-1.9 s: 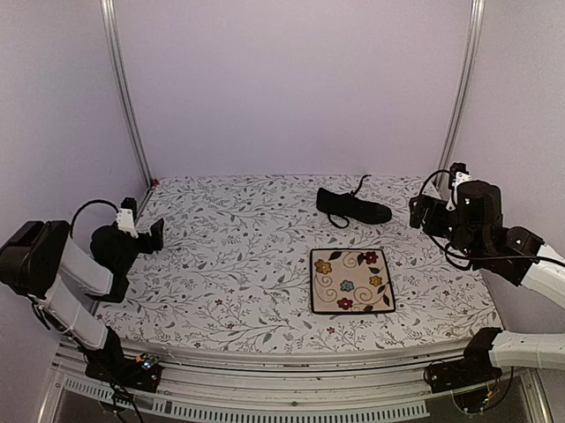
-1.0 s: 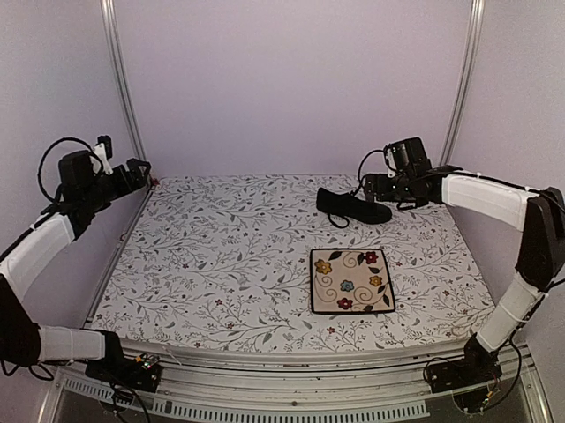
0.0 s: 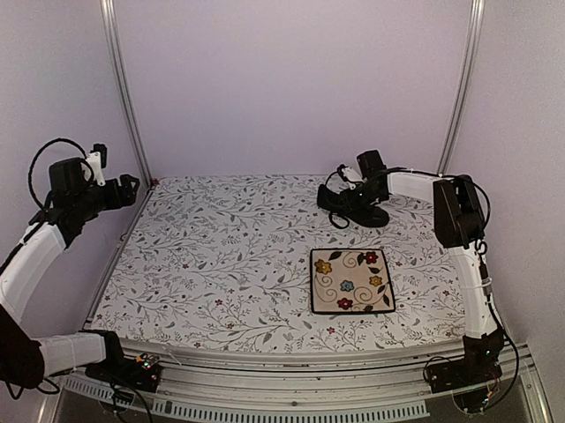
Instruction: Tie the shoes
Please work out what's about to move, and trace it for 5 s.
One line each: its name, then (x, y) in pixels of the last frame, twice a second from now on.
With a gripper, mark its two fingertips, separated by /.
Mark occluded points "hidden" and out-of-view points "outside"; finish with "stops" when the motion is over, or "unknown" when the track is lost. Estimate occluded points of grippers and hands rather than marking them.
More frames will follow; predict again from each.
black lace-up shoe: (351, 207) (350, 201) (270, 236) (251, 281) (252, 294) (252, 295) (250, 293) stops
robot's left gripper: (110, 186)/(138, 182) (109, 189)/(138, 184) (113, 188)/(141, 185) (134, 203)/(159, 198) (177, 250)/(195, 245) (199, 258)/(215, 254) (221, 271)/(232, 268) (234, 303)/(240, 301) (216, 270)/(228, 269) (218, 288)/(230, 275) (220, 291)/(233, 276)
robot's right gripper: (338, 206)/(347, 202) (339, 193)/(341, 193) (261, 200)/(262, 199) (227, 278)/(228, 276) (235, 293)/(241, 270) (252, 294)/(266, 283) (262, 312)/(279, 308) (277, 277)/(294, 276) (266, 295)/(280, 290) (257, 316)/(269, 310) (255, 315)/(261, 312)

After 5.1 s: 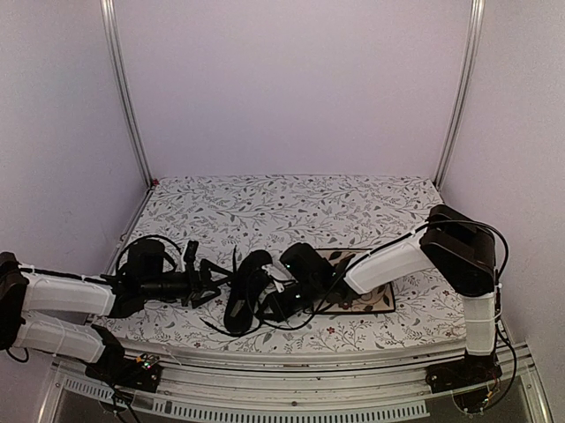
robot's left gripper: (220, 291)/(233, 276) (223, 291)/(236, 275) (219, 268)/(236, 257) (221, 259)/(235, 257) (222, 257)/(234, 258) (227, 255)/(227, 255) (231, 233)/(231, 233) (246, 240)/(247, 240) (247, 240)/(250, 242) (245, 247)/(260, 257) (255, 256)/(255, 256)
robot's right gripper: (258, 315)/(259, 315) (273, 293)/(273, 293) (279, 296)/(292, 289) (280, 287)/(295, 282) (278, 287)/(292, 282) (279, 277)/(294, 274) (264, 246)/(280, 246) (243, 222)/(256, 225) (247, 229)/(247, 229) (251, 207)/(251, 207) (254, 202)/(254, 202)

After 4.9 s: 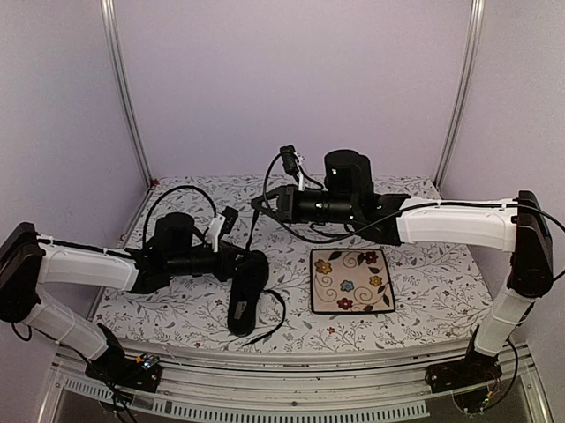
robot's left gripper: (252, 255)/(257, 258) (246, 257)/(246, 257) (234, 260)/(235, 260) (237, 259)/(237, 259) (237, 262)/(237, 262) (237, 262)/(237, 262) (246, 248)/(247, 248) (261, 250)/(261, 250) (260, 258)/(260, 259) stops
robot's right gripper: (253, 203)/(254, 203) (245, 212)/(250, 213) (265, 244)/(282, 242) (272, 310)/(290, 305) (270, 324)/(288, 318) (280, 325)/(288, 322) (296, 297)/(297, 297) (288, 240)/(288, 240) (280, 230)/(280, 230) stops

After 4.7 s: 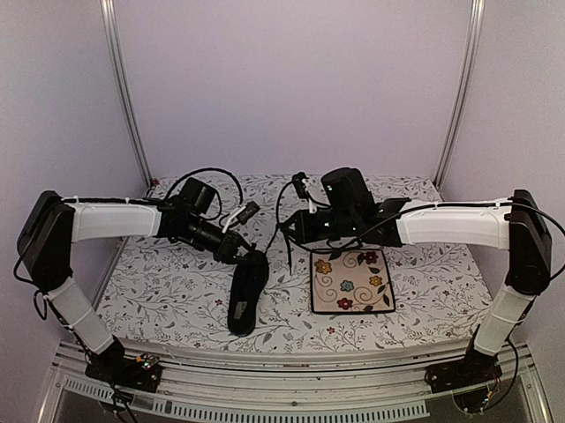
robot's left gripper: (258, 259)/(259, 260) (257, 259)/(260, 262) (260, 259)/(262, 262) (262, 266)/(262, 266) (254, 273)/(254, 273) (255, 270)/(255, 270) (249, 270)/(249, 270) (245, 266)/(245, 266) stops
robot's right gripper: (281, 229)/(282, 229) (278, 229)/(278, 229) (274, 225)/(274, 225) (273, 227)/(273, 227) (247, 232)/(247, 232) (222, 233)/(222, 233) (217, 249)/(220, 245) (248, 220)/(255, 216) (257, 256)/(261, 251) (246, 276)/(249, 270) (237, 272)/(239, 266)

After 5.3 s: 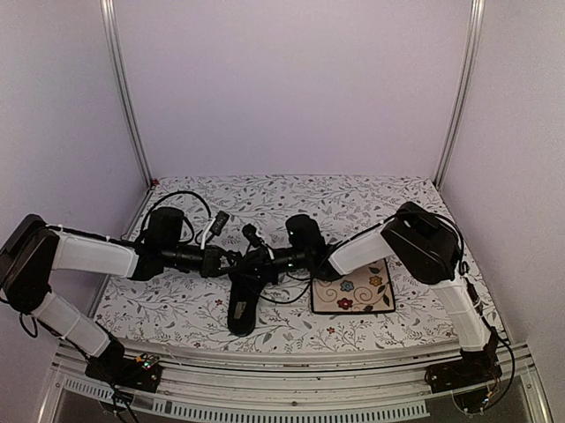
robot's left gripper: (244, 264)/(244, 264) (244, 264)/(244, 264) (241, 259)/(241, 259) (240, 256)/(240, 256) (240, 256)/(240, 256) (238, 258)/(238, 258) (238, 256)/(238, 256) stops
robot's right gripper: (235, 277)/(236, 271) (229, 274)/(229, 273) (258, 252)/(258, 252) (258, 262)/(258, 262) (241, 264)/(241, 264) (235, 269)/(235, 269) (230, 275)/(230, 274) (234, 264)/(234, 264) (232, 268)/(238, 260) (237, 276)/(248, 264) (236, 271)/(251, 257)

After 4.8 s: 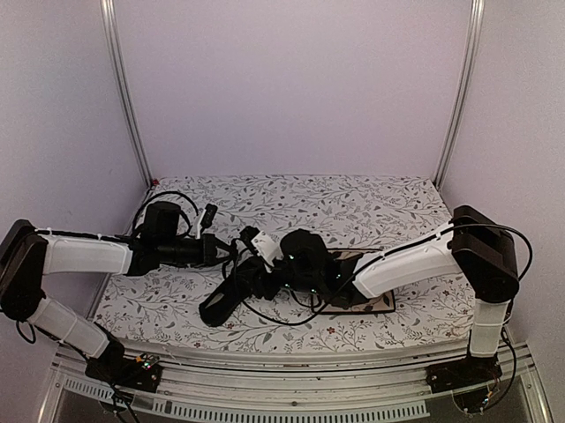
robot's left gripper: (236, 253)/(236, 253) (236, 253)/(236, 253) (236, 253)/(236, 253) (236, 253)/(236, 253) (236, 254)/(236, 254) (236, 256)/(236, 256) (236, 256)/(236, 256) (235, 256)/(235, 256) (230, 268)/(233, 268) (216, 286)/(227, 283) (213, 299)/(226, 295)
robot's right gripper: (237, 274)/(252, 259) (237, 265)/(250, 253) (244, 268)/(252, 260) (236, 272)/(241, 264) (233, 279)/(236, 269) (229, 281)/(231, 271) (231, 278)/(231, 278) (250, 270)/(250, 270) (264, 279)/(264, 279) (272, 294)/(272, 294) (273, 294)/(273, 294)

